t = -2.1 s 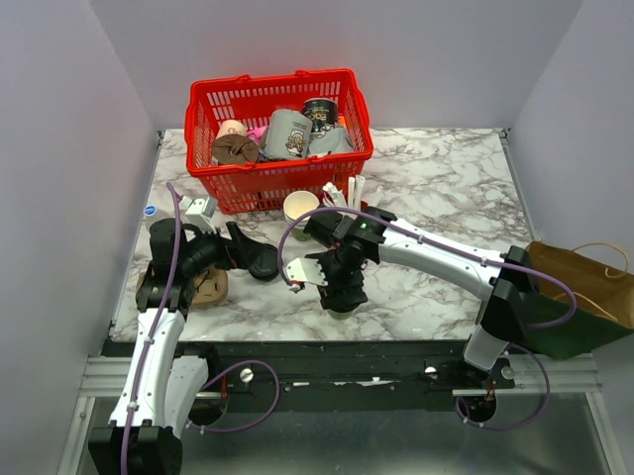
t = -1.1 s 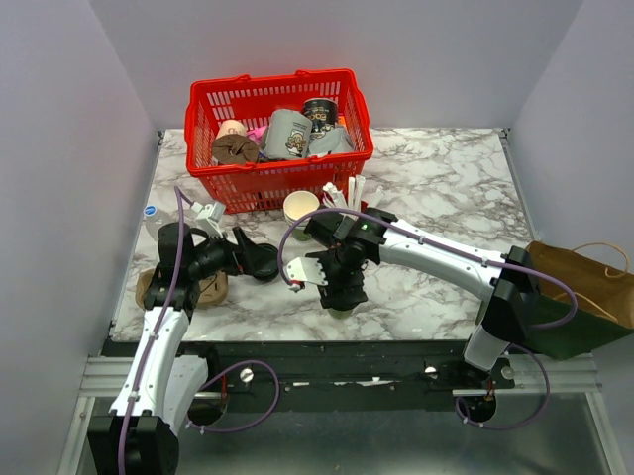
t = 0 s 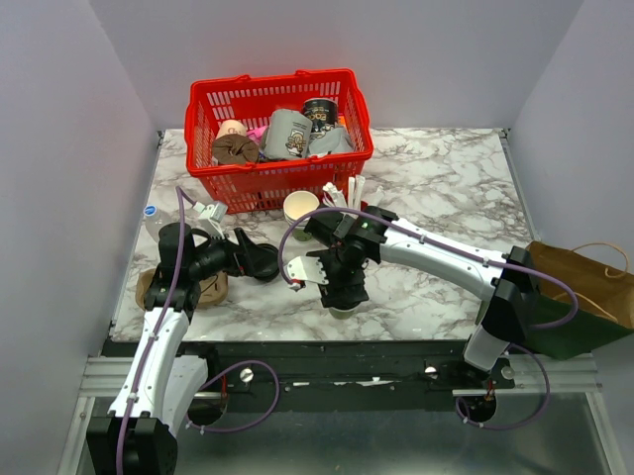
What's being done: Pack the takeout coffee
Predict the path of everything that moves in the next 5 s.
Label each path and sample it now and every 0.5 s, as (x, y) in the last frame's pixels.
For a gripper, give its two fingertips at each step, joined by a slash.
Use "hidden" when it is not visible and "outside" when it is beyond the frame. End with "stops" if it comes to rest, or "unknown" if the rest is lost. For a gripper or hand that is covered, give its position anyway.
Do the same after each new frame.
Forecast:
robot's left gripper: (259, 252)/(278, 254) (259, 252)/(278, 254) (259, 252)/(278, 254) (260, 252)/(278, 254) (260, 252)/(278, 254) (260, 252)/(278, 254) (261, 257)/(279, 257) (291, 275)/(306, 279) (311, 277)/(324, 279) (319, 273)/(331, 274) (319, 278)/(332, 278)
robot's right gripper: (348, 305)/(337, 275) (348, 306)/(336, 276) (348, 308)/(336, 278) (347, 307)/(336, 277) (347, 307)/(336, 277) (348, 308)/(336, 277) (349, 309)/(336, 277) (359, 273)/(364, 241) (369, 291)/(386, 286) (357, 290)/(369, 291) (352, 299)/(363, 301)

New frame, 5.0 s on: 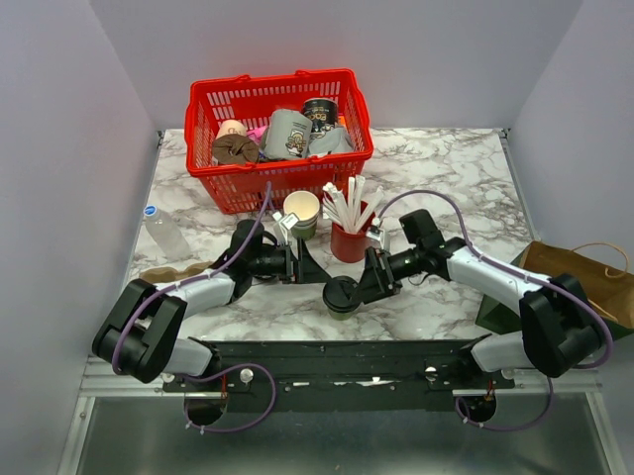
robot's left gripper: (319, 278)/(332, 278) (318, 281)/(331, 281) (317, 282)/(330, 282) (316, 283)/(330, 283) (317, 283)/(330, 282) (320, 277)/(332, 278) (319, 289)/(331, 290) (317, 290)/(330, 291) (327, 272)/(340, 271) stops

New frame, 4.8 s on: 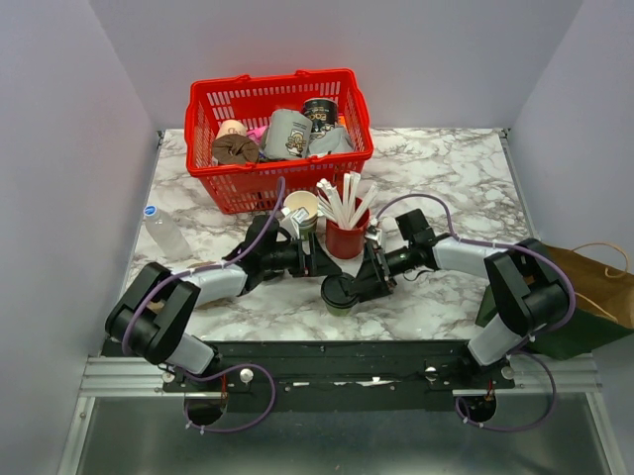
robot's left gripper: (324, 271)/(340, 270) (324, 267)/(340, 268) (319, 275)/(334, 277) (316, 280)/(332, 282) (317, 280)/(333, 281) (317, 280)/(333, 281) (320, 262)/(336, 271) (295, 257)/(308, 282) (253, 228)/(275, 253) (241, 206)/(266, 222) (234, 204)/(260, 216)
robot's right gripper: (350, 292)/(360, 299) (353, 289)/(361, 289) (359, 298)/(367, 294) (358, 300)/(366, 297) (356, 300)/(365, 301) (355, 299)/(367, 303) (361, 285)/(372, 276) (367, 281)/(365, 246) (346, 289)/(328, 257) (352, 291)/(331, 261) (346, 295)/(325, 266)

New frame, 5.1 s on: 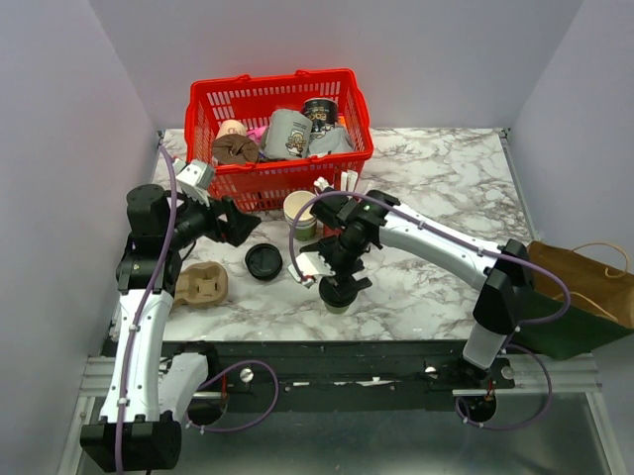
green coffee cup with black lid: (338, 292) (338, 292) (342, 285) (391, 259) (441, 236) (476, 233) stops
robot's left gripper: (233, 205)/(259, 217) (231, 208)/(258, 220) (231, 209)/(257, 221) (232, 203)/(258, 214) (234, 199)/(259, 209) (235, 199)/(260, 208) (231, 205)/(257, 220) (220, 228)/(245, 248) (204, 247)/(230, 267) (233, 236)/(254, 257) (258, 227)/(276, 249)
robot's right gripper: (346, 297)/(324, 269) (348, 302)/(326, 275) (348, 297)/(329, 271) (382, 276)/(372, 246) (434, 241)/(443, 216) (468, 235)/(486, 215) (465, 232)/(488, 214) (463, 219)/(488, 203) (460, 196)/(488, 180) (429, 222)/(447, 194) (510, 221)/(544, 206)

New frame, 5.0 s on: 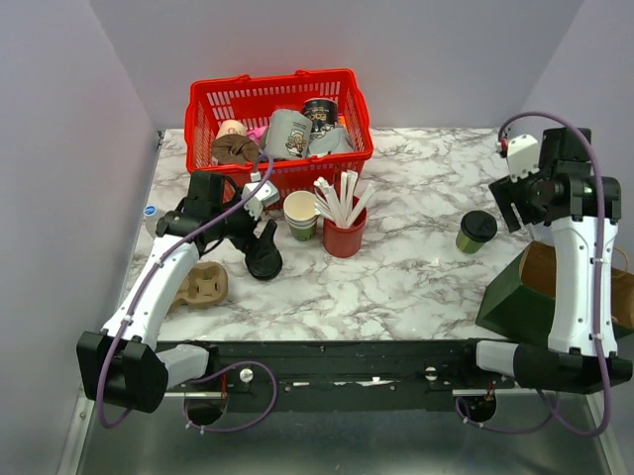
green paper bag: (561, 301) (560, 300) (558, 298) (554, 293) (546, 281) (545, 279) (545, 280) (543, 277) (510, 257) (475, 263) (450, 260)
robot's left gripper: (258, 227)/(276, 249) (266, 224)/(284, 245) (268, 223)/(285, 244) (267, 224)/(284, 246) (269, 217)/(287, 238) (271, 215)/(288, 236) (276, 215)/(292, 236) (276, 213)/(293, 235) (277, 216)/(294, 236) (278, 212)/(295, 232) (274, 217)/(291, 237)
robot's right gripper: (510, 221)/(544, 206) (539, 256)/(575, 241) (535, 255)/(556, 238) (521, 246)/(523, 242) (487, 220)/(488, 217) (497, 215)/(507, 198) (532, 245)/(543, 226) (523, 237)/(523, 237) (504, 217)/(504, 217) (451, 224)/(451, 224) (420, 216)/(420, 216)

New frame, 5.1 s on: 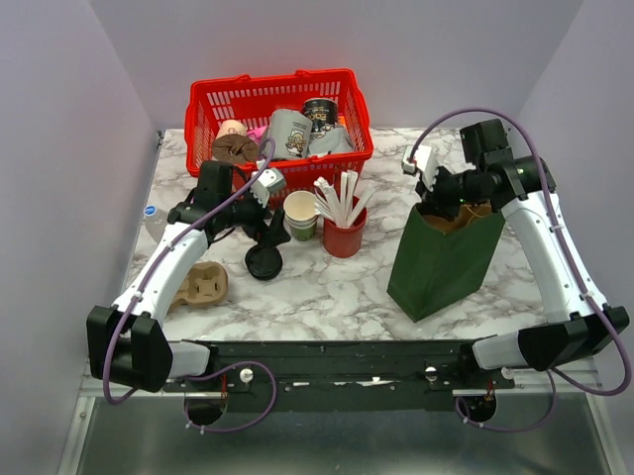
green paper bag: (446, 258) (436, 242) (429, 241) (422, 239) (419, 238) (418, 238) (417, 231) stops
robot's left gripper: (274, 217)/(291, 237) (273, 218)/(290, 238) (272, 218)/(289, 239) (272, 218)/(288, 239) (268, 223)/(284, 245) (268, 224)/(284, 247) (265, 228)/(280, 252) (255, 239)/(268, 266) (202, 257)/(220, 282) (178, 263)/(180, 286) (180, 265)/(177, 286)
robot's right gripper: (419, 211)/(419, 211) (417, 187)/(417, 187) (407, 188)/(411, 183) (397, 205)/(409, 185) (440, 187)/(457, 168) (446, 235)/(460, 211) (442, 210)/(449, 198) (447, 195)/(452, 189) (441, 193)/(455, 180) stops

